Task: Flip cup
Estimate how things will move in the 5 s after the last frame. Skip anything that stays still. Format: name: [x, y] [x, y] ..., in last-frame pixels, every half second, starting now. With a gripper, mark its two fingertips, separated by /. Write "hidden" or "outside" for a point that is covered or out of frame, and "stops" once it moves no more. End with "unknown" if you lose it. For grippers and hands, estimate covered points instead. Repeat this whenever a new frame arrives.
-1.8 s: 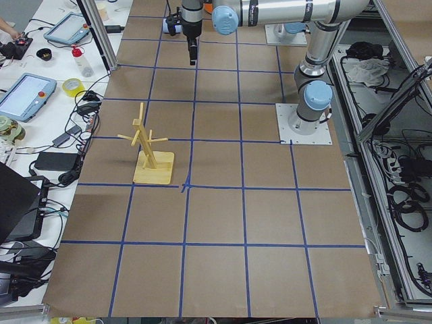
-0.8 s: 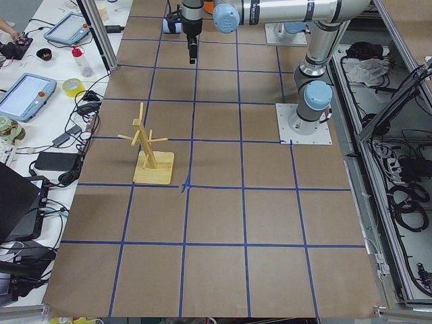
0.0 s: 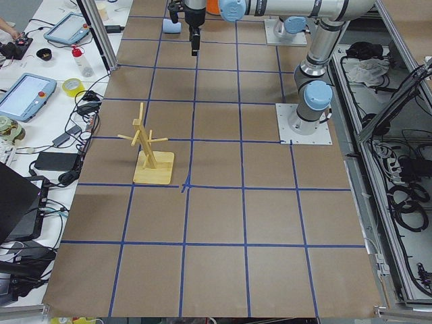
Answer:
light blue cup: [171, 26] [171, 26] [171, 26] [171, 26] [171, 26] [171, 26] [170, 24] [169, 31] [167, 44] [167, 56] [172, 64]
robot's left gripper: [194, 57]/[192, 43] [198, 55]/[195, 41] [200, 55]/[198, 41] [201, 55]/[198, 42] [202, 57]/[200, 44] stops
robot's right gripper: outside outside outside [180, 7]/outside [174, 23]/[176, 15] [172, 33]/[174, 24] [169, 33]/[171, 26] [165, 32]/[164, 24] [170, 48]/[162, 41] [174, 63]/[161, 60] [181, 73]/[167, 71]

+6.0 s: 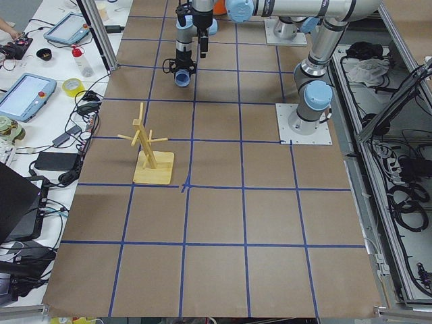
robot's left gripper: [203, 59]/[200, 45] [203, 59]/[200, 46] [203, 60]/[200, 47] [201, 64]/[197, 49] [193, 66]/[190, 49] [183, 68]/[181, 49] [183, 76]/[181, 58] [182, 79]/[180, 61] [182, 83]/[180, 66] stops
robot's right gripper: [189, 81]/[176, 80] [190, 79]/[175, 78] [190, 74]/[174, 71] [191, 53]/[178, 45] [194, 22]/[188, 12] [198, 2]/outside outside outside outside outside outside

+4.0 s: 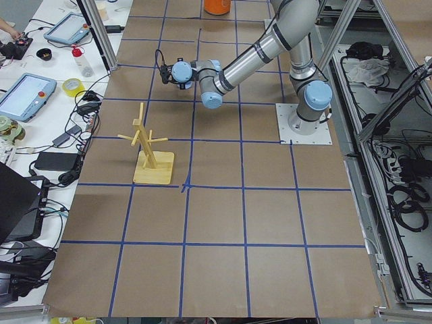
light blue cup: [184, 79] hidden hidden hidden hidden hidden hidden hidden [163, 103] [163, 107] [163, 110]
robot's left gripper: [182, 84]/[181, 66] [184, 84]/[183, 68] [185, 82]/[183, 66] [183, 79]/[182, 65] [181, 76]/[180, 68] [180, 72]/[179, 70] [173, 68]/[173, 67] [167, 83]/[167, 82] [163, 95]/[163, 95] [161, 101]/[161, 100] [161, 102]/[161, 100]

